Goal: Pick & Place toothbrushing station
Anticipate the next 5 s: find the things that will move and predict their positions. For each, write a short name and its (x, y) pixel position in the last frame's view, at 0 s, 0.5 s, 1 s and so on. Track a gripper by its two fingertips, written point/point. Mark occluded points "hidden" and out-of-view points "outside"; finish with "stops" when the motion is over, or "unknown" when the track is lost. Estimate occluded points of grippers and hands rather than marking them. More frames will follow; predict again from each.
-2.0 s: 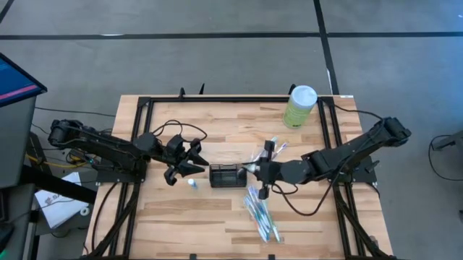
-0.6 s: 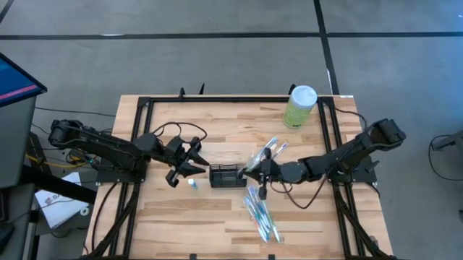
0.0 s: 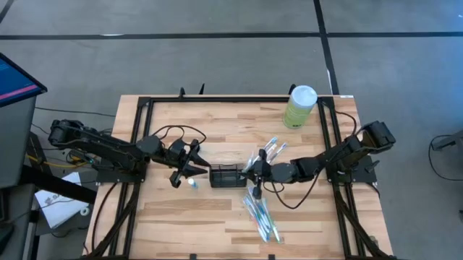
robot's right gripper: (239, 172)/(239, 171) (238, 174)/(238, 172) (237, 176)/(238, 172) (238, 172)/(239, 165) (243, 163)/(245, 156) (257, 148)/(259, 143) (261, 141)/(263, 136) (265, 149)/(266, 144) (274, 157)/(275, 152) stops

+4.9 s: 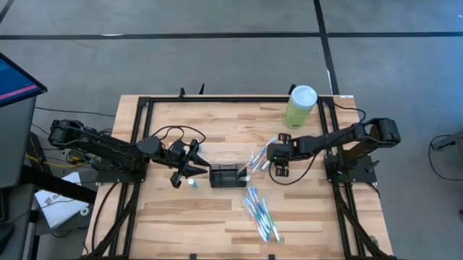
purple and white toothbrush: (273, 157) (273, 157) (271, 157) (270, 158) (267, 154) (262, 146) (254, 141) (242, 143) (233, 153) (233, 148) (230, 146)
blue and white toothbrush: (263, 150) (263, 150) (261, 148) (260, 138) stops
orange and white toothbrush: (263, 158) (263, 158) (261, 155) (256, 141) stops
robot's left gripper: (210, 166)/(208, 171) (210, 166)/(208, 171) (210, 166)/(208, 171) (210, 166)/(208, 171) (210, 166)/(208, 171) (212, 159)/(210, 164) (212, 150)/(212, 156) (212, 149)/(212, 154) (212, 149)/(212, 154) (212, 153)/(211, 157) (212, 153)/(211, 158)
robot's right gripper: (275, 158)/(276, 154) (273, 158)/(273, 153) (273, 158)/(273, 156) (274, 158)/(274, 158) (270, 152)/(270, 152) (263, 145)/(263, 145) (253, 141)/(253, 141) (238, 145)/(238, 145) (232, 154)/(232, 154) (234, 148)/(234, 148) (229, 145)/(229, 145)

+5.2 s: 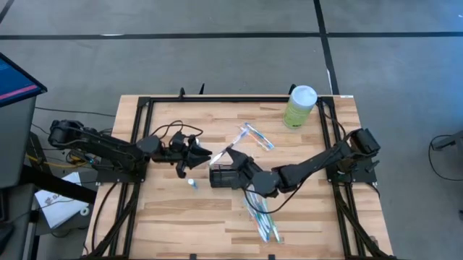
purple and white toothbrush: (229, 147) (228, 148) (228, 148) (228, 148) (228, 148) (228, 148) (226, 148) (219, 148) (217, 151) (219, 156) (221, 158)
robot's left gripper: (212, 153)/(211, 157) (215, 153)/(213, 157) (227, 150)/(225, 153) (226, 151)/(225, 153) (226, 153)/(225, 155) (226, 154)/(226, 155) (224, 153)/(224, 153) (215, 151)/(215, 151) (210, 155)/(210, 155) (215, 160)/(215, 160) (218, 160)/(218, 160)
robot's right gripper: (228, 148)/(228, 148) (227, 147)/(227, 147) (227, 149)/(227, 149) (227, 150)/(227, 150) (227, 149)/(227, 149) (228, 148)/(227, 148) (230, 147)/(229, 146) (233, 145)/(233, 144) (242, 140)/(242, 139) (252, 137)/(254, 135) (253, 140)/(254, 138)

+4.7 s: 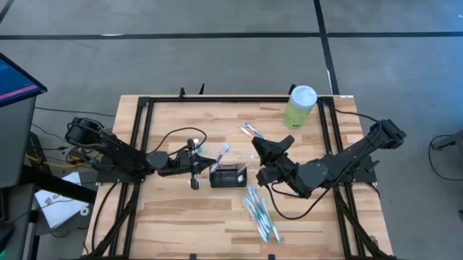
robot's left gripper: (216, 161)/(216, 161) (219, 160)/(219, 160) (219, 163)/(219, 163) (219, 164)/(219, 164) (219, 162)/(219, 166) (219, 151)/(220, 156) (221, 152)/(221, 156) (221, 151)/(222, 155) (223, 150)/(224, 153) (222, 145)/(223, 149) (221, 150)/(222, 153)

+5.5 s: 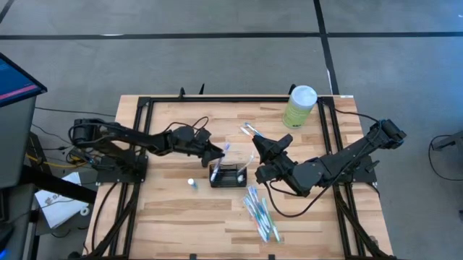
robot's left gripper: (223, 152)/(224, 155) (226, 152)/(226, 153) (226, 155)/(226, 155) (226, 155)/(226, 155) (226, 152)/(226, 152) (226, 158)/(226, 159) (219, 158)/(219, 159) (214, 158)/(214, 159) (215, 159)/(215, 161) (216, 160)/(216, 162) (214, 151)/(216, 157)

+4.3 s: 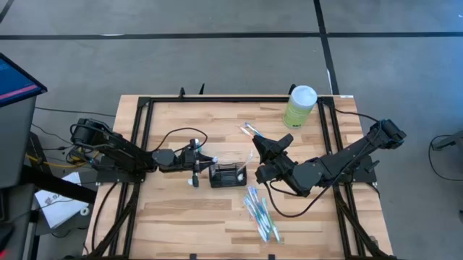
robot's left gripper: (216, 160)/(216, 162) (215, 155)/(216, 159) (210, 148)/(211, 153) (201, 141)/(203, 146) (201, 143)/(203, 147) (200, 143)/(202, 147) (200, 143)/(202, 148) (200, 142)/(203, 146) stops

